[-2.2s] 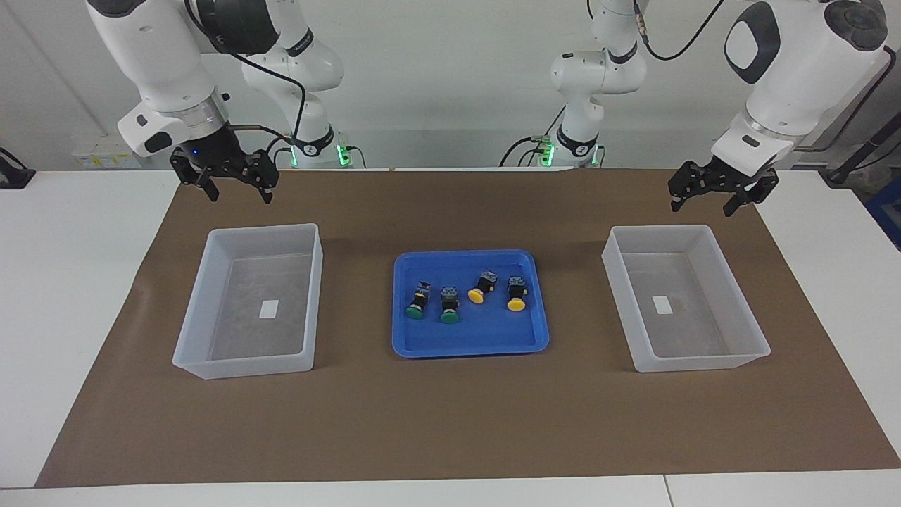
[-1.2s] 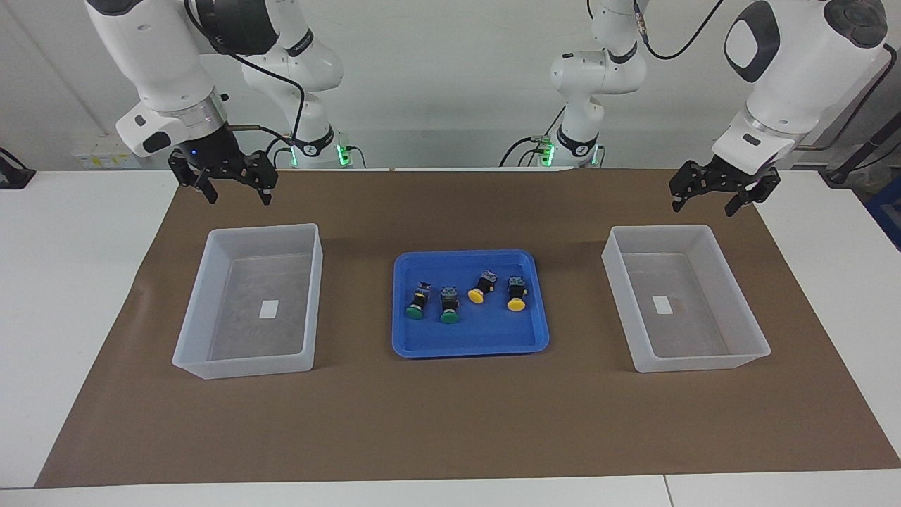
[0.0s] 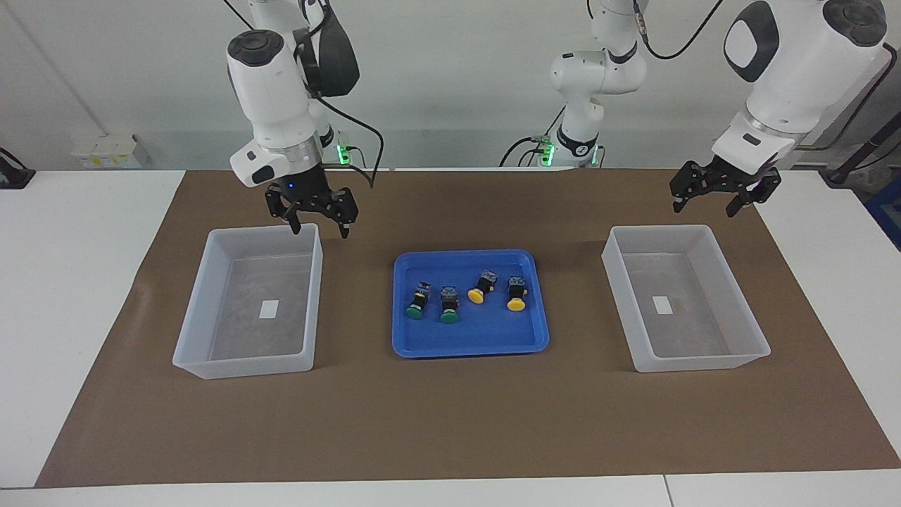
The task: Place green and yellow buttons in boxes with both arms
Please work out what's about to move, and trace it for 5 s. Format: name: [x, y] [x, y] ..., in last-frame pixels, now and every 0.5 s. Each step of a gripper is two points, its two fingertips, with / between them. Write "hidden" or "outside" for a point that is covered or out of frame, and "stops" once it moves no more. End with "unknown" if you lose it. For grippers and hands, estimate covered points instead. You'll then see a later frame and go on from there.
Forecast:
green button: [418, 301] [418, 301] [418, 301] [418, 301] [418, 302] [412, 302] [361, 293] [295, 280] [263, 289] [244, 300] [250, 324]
robot's left gripper: [680, 209]/[729, 212] [678, 209]/[728, 213] [674, 211]/[724, 215] [664, 212]/[714, 217] [645, 217]/[695, 221] [603, 244]/[650, 246] [572, 267]/[616, 267] [526, 277]/[567, 276] [503, 300]/[541, 298] [491, 297]/[529, 294] [494, 301]/[527, 298]
robot's right gripper: [298, 231]/[343, 235] [349, 258]/[391, 263] [384, 282]/[423, 287] [401, 286]/[438, 292] [412, 295]/[430, 298] [411, 297]/[424, 299] [362, 285]/[376, 288] [288, 268]/[304, 269] [243, 276]/[259, 275] [234, 293]/[249, 291] [243, 317]/[258, 315]

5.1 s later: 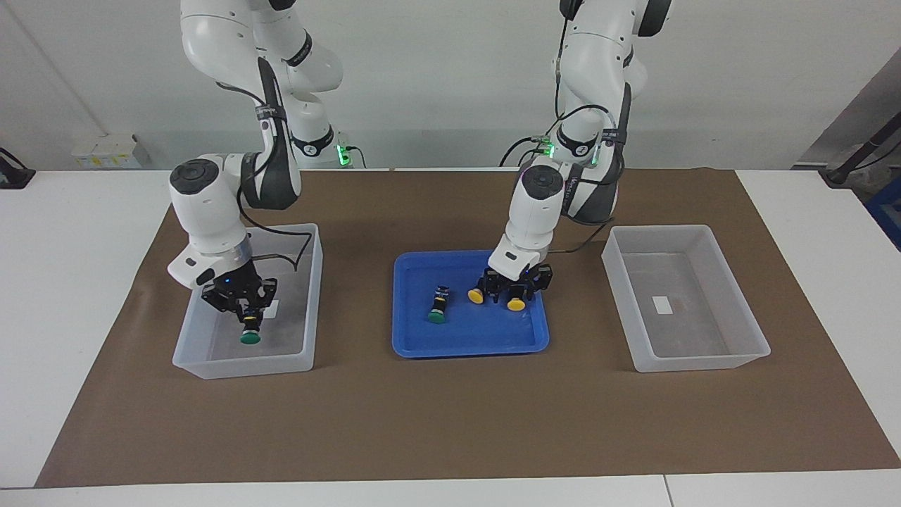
green button: [438, 306] [438, 306] [438, 306] [438, 306] [438, 306] [438, 306] [438, 306] [438, 306] [434, 306] [430, 306] [382, 306]
yellow button: [517, 294] [516, 294] [514, 294] [519, 296] [563, 297] [655, 300] [675, 304] [658, 308] stops
robot's left gripper: [495, 301]/[527, 299] [500, 302]/[522, 300] [504, 303]/[517, 302] [505, 304]/[518, 303] [544, 305]/[558, 302] [645, 307]/[661, 305] [671, 311]/[686, 310] [651, 317]/[664, 316] [647, 318]/[665, 317] [657, 313]/[685, 312] [595, 309]/[622, 308]
robot's right gripper: [244, 319]/[259, 318] [243, 331]/[258, 330] [239, 336]/[260, 334] [225, 314]/[272, 311] [281, 288]/[327, 288] [365, 280]/[409, 279] [398, 292]/[440, 294] [415, 304]/[454, 307] [423, 309]/[443, 311] [425, 310]/[438, 312] [378, 310]/[393, 312]

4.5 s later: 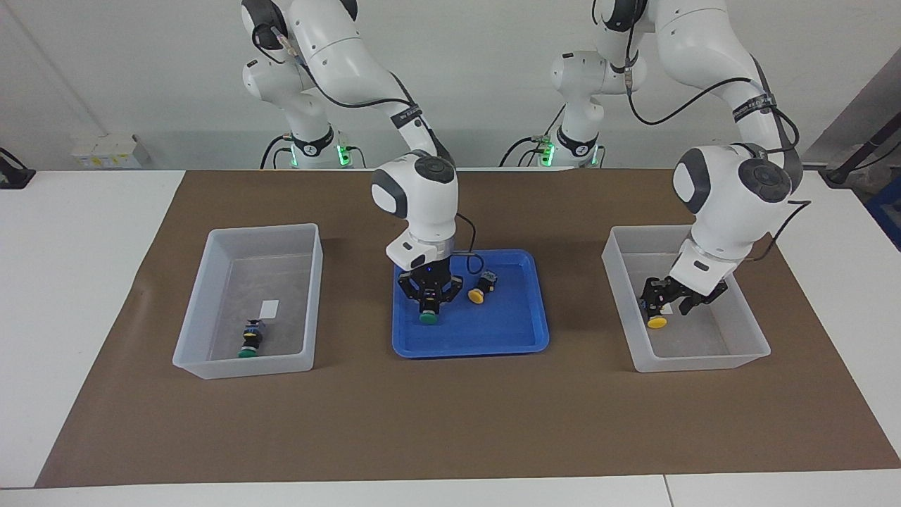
green button: [429, 306] [376, 306] [306, 299] [269, 301] [272, 320] [276, 334] stops
yellow button: [481, 287] [481, 287] [481, 287] [481, 287] [477, 286] [480, 289] [482, 289] [486, 290] [514, 298] [607, 304] [686, 299]
robot's left gripper: [654, 313]/[683, 311] [584, 308]/[612, 307] [513, 301]/[539, 303] [495, 297]/[521, 303] [471, 288]/[495, 297] [471, 286]/[494, 295] [476, 287]/[494, 294] [478, 289]/[494, 295] [502, 297]/[520, 302] [600, 303]/[620, 305] [685, 297]/[705, 298]
robot's right gripper: [423, 311]/[436, 312] [372, 309]/[387, 311] [299, 302]/[315, 302] [260, 305]/[277, 304] [265, 324]/[281, 323] [268, 338]/[283, 337] [267, 348]/[285, 346] [246, 338]/[291, 335] [235, 278]/[283, 277] [230, 239]/[279, 238] [219, 222]/[270, 221]

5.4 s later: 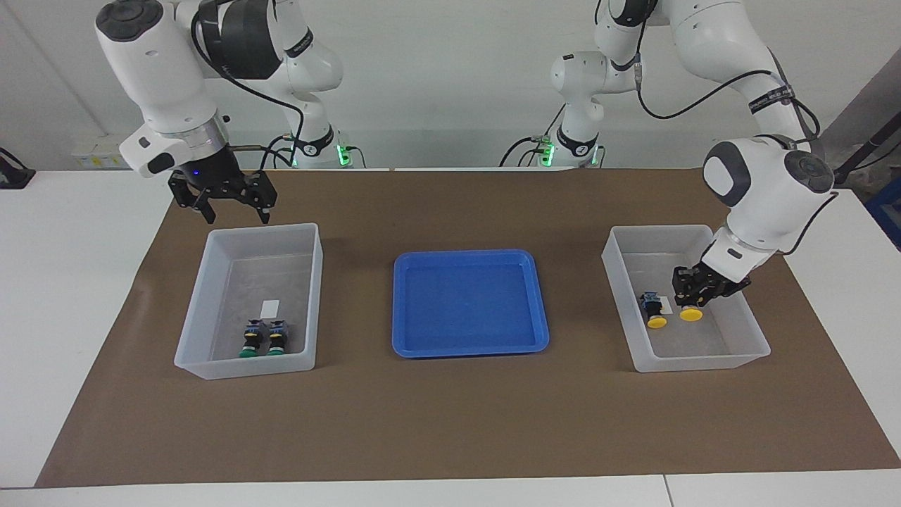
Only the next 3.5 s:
robot's left gripper: [681, 303]/[700, 303] [695, 307]/[713, 306] [685, 310]/[703, 309] [685, 310]/[718, 309] [695, 282]/[736, 282] [673, 244]/[718, 246] [671, 213]/[723, 217] [664, 226]/[715, 230]

